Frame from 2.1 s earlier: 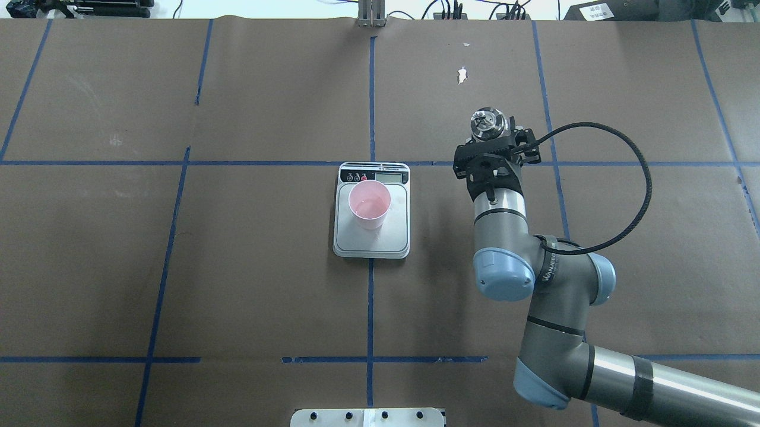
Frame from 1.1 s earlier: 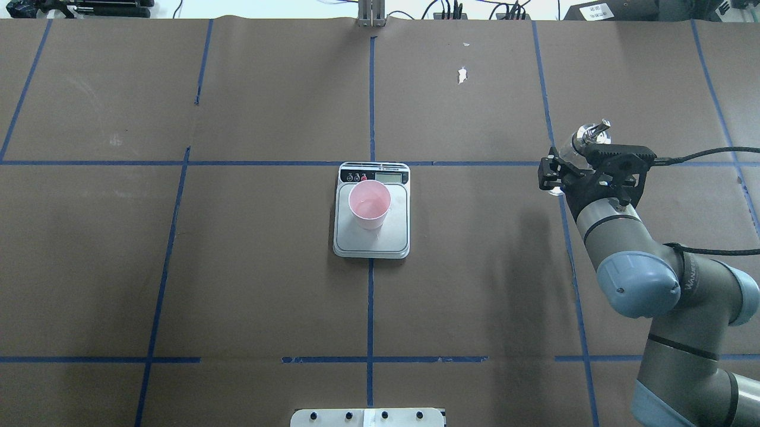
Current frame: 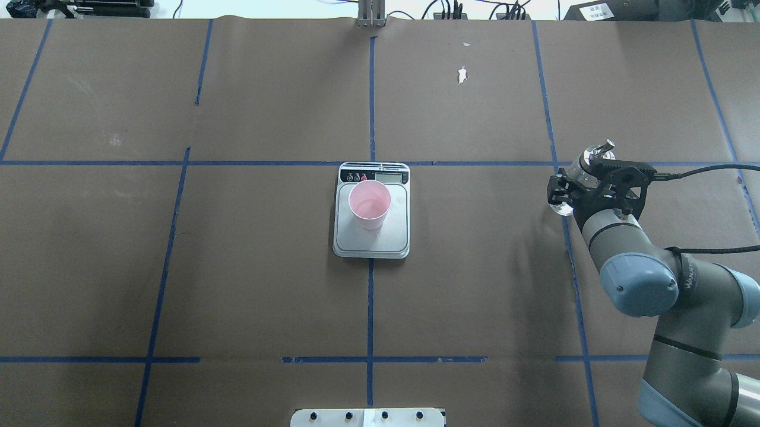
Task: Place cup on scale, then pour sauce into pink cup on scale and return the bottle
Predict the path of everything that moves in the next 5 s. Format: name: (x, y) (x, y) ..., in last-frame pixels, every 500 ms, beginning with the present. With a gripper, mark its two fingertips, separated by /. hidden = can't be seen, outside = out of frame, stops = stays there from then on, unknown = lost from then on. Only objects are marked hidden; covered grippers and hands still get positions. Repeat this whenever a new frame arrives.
robot's right gripper: (562, 173)/(595, 176) (562, 174)/(594, 177) (563, 176)/(595, 179) (563, 176)/(595, 179) (557, 177)/(603, 181) (561, 179)/(608, 183) (561, 193)/(608, 197) (554, 215)/(605, 219) (567, 249)/(626, 252) (599, 224)/(667, 219) (670, 171)/(741, 150)

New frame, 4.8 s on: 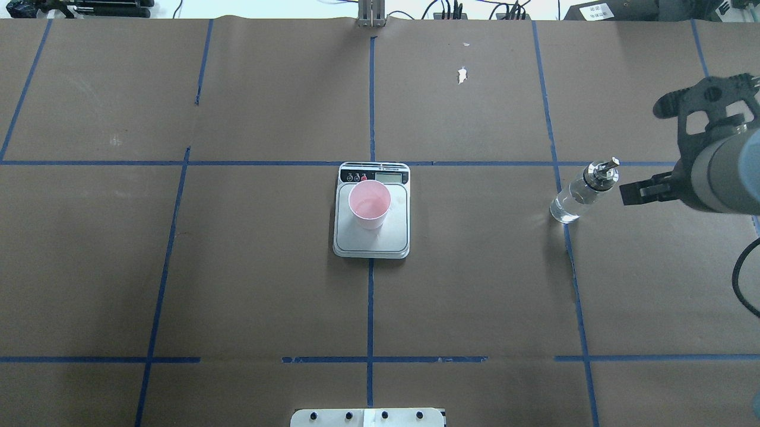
robot's right gripper: (639, 193)/(709, 178) (708, 146)/outside outside outside outside outside outside outside stops

